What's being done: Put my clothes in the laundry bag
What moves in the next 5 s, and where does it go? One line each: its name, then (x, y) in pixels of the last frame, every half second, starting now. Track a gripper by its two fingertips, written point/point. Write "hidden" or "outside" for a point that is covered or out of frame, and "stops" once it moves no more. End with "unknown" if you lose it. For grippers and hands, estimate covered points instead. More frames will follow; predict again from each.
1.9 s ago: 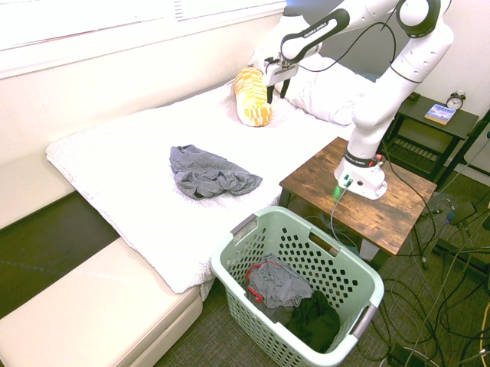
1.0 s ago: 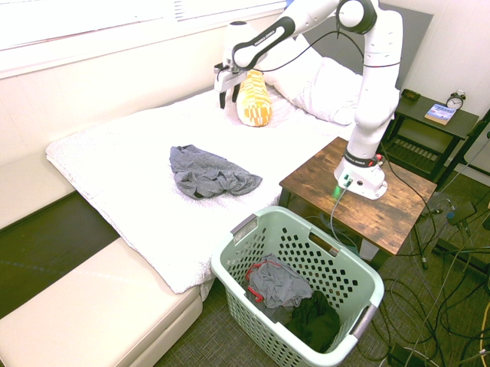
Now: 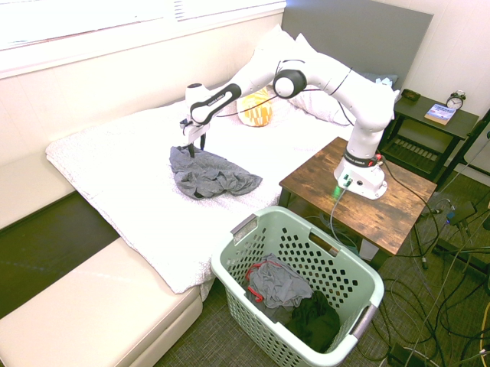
gray shirt: (208, 174) (208, 174) (208, 174) (208, 174) (208, 174) (208, 174) (195, 162) (180, 155) (173, 159) (193, 188) (245, 218)
robot gripper: (192, 158)/(202, 150) (192, 167)/(202, 158) (193, 172)/(201, 164) (196, 171)/(200, 166) (197, 170)/(199, 167) (197, 168)/(198, 166) (183, 143)/(185, 141) (170, 131)/(172, 128) (165, 136)/(167, 133) (200, 176)/(201, 173) (273, 217)/(273, 214)

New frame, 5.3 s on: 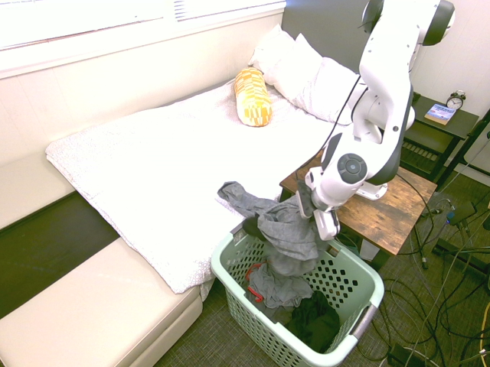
gray shirt: (283, 228) (286, 234) (276, 254) (273, 267) stops
robot gripper: (320, 230)/(319, 227) (322, 227)/(318, 218) (308, 223)/(305, 209) (266, 204)/(269, 190) (237, 193)/(243, 180) (234, 196)/(239, 183) (235, 201)/(239, 190) (236, 206)/(239, 197) (235, 207)/(238, 199) (234, 204)/(236, 200) (239, 204)/(240, 201)

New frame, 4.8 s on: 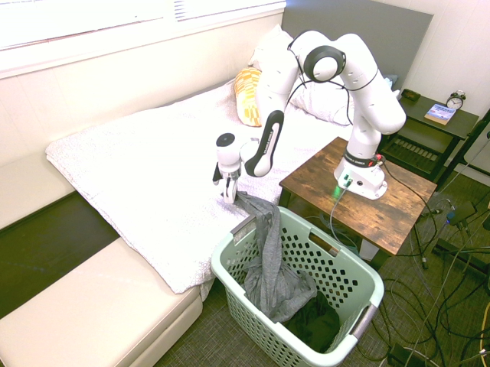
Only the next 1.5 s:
gray shirt: (273, 266) (273, 270) (275, 274) (276, 278)
robot gripper: (232, 201)/(234, 198) (248, 209)/(249, 206) (261, 225)/(262, 222) (268, 233)/(268, 227)

